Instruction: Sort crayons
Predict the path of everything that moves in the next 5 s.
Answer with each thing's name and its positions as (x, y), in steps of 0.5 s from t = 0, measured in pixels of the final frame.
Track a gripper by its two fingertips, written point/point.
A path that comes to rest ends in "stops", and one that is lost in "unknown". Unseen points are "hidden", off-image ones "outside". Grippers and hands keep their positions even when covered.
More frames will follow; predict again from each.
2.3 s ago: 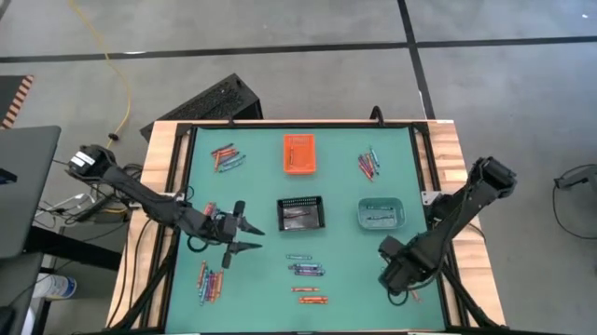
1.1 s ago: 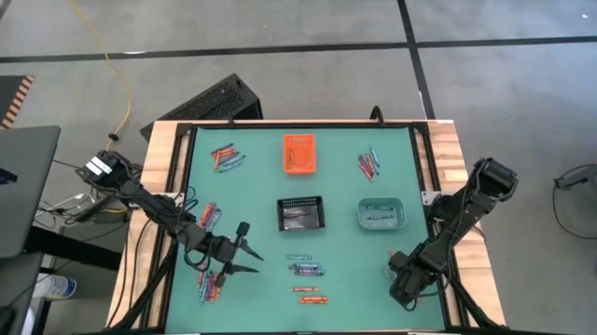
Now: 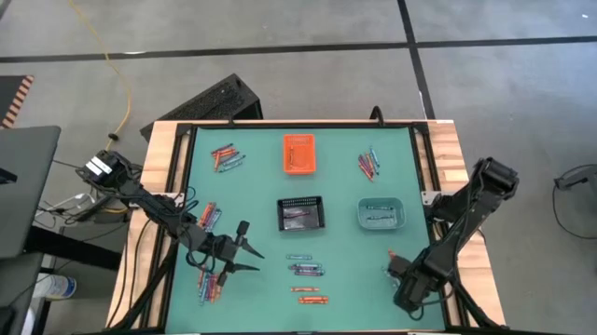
orange crayon: hidden (344, 262) (311, 269) (324, 278) (316, 271) (309, 265) (308, 262) (307, 254) (300, 214) (291, 151) (300, 162)
robot's left gripper: (264, 258)/(260, 269) (271, 249)/(268, 260) (300, 255)/(298, 266) (309, 263)/(306, 274) (315, 265)/(313, 276) (318, 257)/(316, 267) (317, 262)/(316, 268) (316, 265)/(315, 266) (307, 195)/(308, 196) (294, 144)/(294, 144) (300, 143)/(302, 144)
robot's right gripper: (411, 290)/(411, 290) (337, 262)/(337, 262) (314, 271)/(314, 271) (320, 280)/(320, 280) (316, 272)/(316, 272) (312, 264)/(312, 264) (312, 263)/(312, 263) (313, 265)/(312, 259) (316, 262)/(316, 254) (316, 258)/(315, 251) (316, 255)/(315, 248)

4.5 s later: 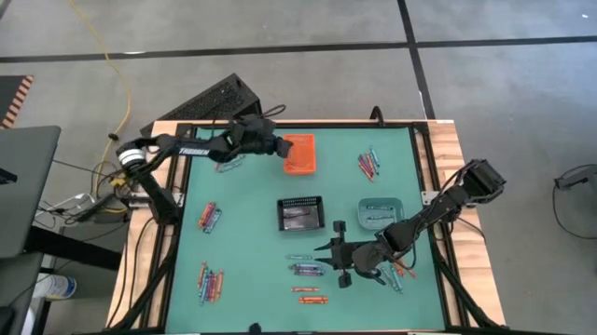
orange crayon: (291, 151) (300, 162) stops
orange crayon: (219, 284) (219, 284) (219, 284) (219, 284) (219, 284) (219, 284) (219, 284) (219, 284) (217, 284) (250, 284) (274, 287)
robot's left gripper: (294, 144)/(294, 144) (300, 143)/(302, 144) (298, 143)/(301, 144) (254, 178)/(257, 183) (235, 236)/(239, 241) (222, 267)/(226, 272) (221, 267)/(226, 272) (219, 270)/(224, 275) (229, 269)/(230, 270) (259, 254)/(259, 254) (257, 265)/(258, 268)

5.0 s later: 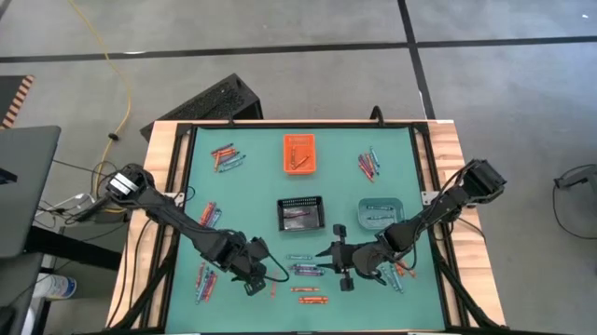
orange crayon: (274, 287) (287, 287) stops
robot's left gripper: (257, 265)/(258, 268) (254, 256)/(257, 264) (222, 210)/(225, 216) (213, 208)/(218, 213) (215, 212)/(220, 217) (226, 221)/(231, 226) (228, 233)/(231, 239) (222, 237)/(224, 244) (224, 241)/(224, 243) (237, 242)/(237, 243) (278, 231)/(278, 232)

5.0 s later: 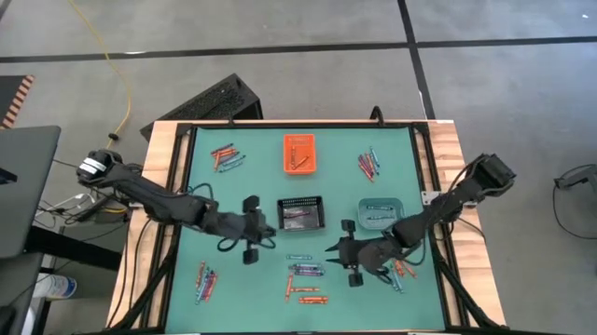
robot's left gripper: (278, 231)/(278, 232) (333, 214)/(333, 215) (375, 211)/(375, 212) (377, 213)/(377, 216) (360, 197)/(359, 205) (298, 172)/(299, 180) (247, 191)/(248, 200) (242, 223)/(241, 232) (243, 232)/(241, 241) stops
robot's right gripper: (327, 261)/(327, 253) (348, 261)/(349, 253) (361, 265)/(363, 256) (362, 264)/(364, 256) (362, 264)/(364, 255) (352, 256)/(354, 247) (334, 249)/(335, 241) (362, 267)/(366, 262) (405, 282)/(410, 277) (411, 278)/(417, 269) (411, 276)/(416, 270)

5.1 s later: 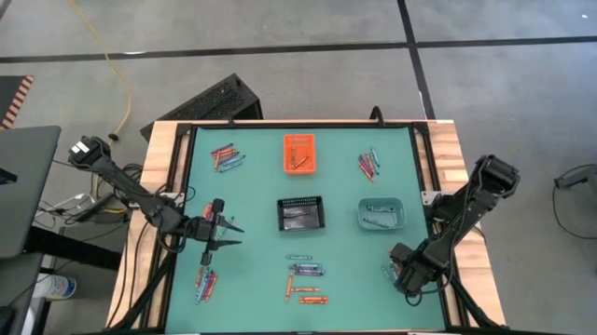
orange crayon: hidden hidden (372, 244) (339, 206) (311, 162) (303, 154) (297, 160) stops
robot's right gripper: (412, 275)/(415, 270) (414, 271)/(415, 270) (402, 258)/(402, 258) (332, 217)/(332, 217) (314, 162)/(314, 162) (299, 158)/(301, 158) (301, 156)/(305, 156) (353, 171)/(357, 167) (359, 170)/(364, 168) (364, 162)/(369, 160) (371, 155)/(375, 154)

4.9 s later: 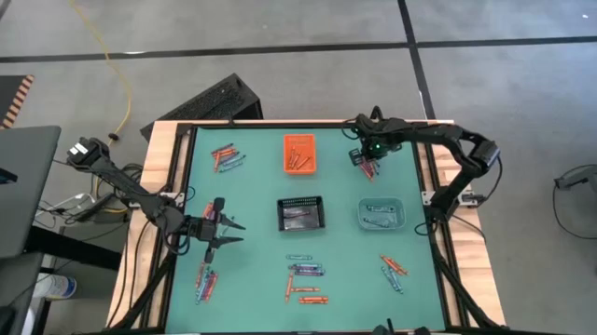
robot's left gripper: (245, 230)/(244, 238) (245, 230)/(244, 239) (245, 230)/(244, 238) (246, 228)/(245, 236) (246, 228)/(245, 236) (246, 228)/(245, 236) (246, 228)/(245, 236) (246, 228)/(245, 236) (246, 228)/(245, 236) (245, 227)/(244, 235) (238, 213)/(240, 220)
robot's right gripper: (368, 158)/(372, 156) (370, 149)/(374, 148) (371, 154)/(374, 153) (371, 143)/(371, 143) (358, 153)/(358, 153) (363, 206)/(364, 206) (374, 215)/(374, 214) (375, 214)/(375, 213) (374, 216)/(375, 211) (359, 217)/(360, 213) (345, 232)/(345, 226)

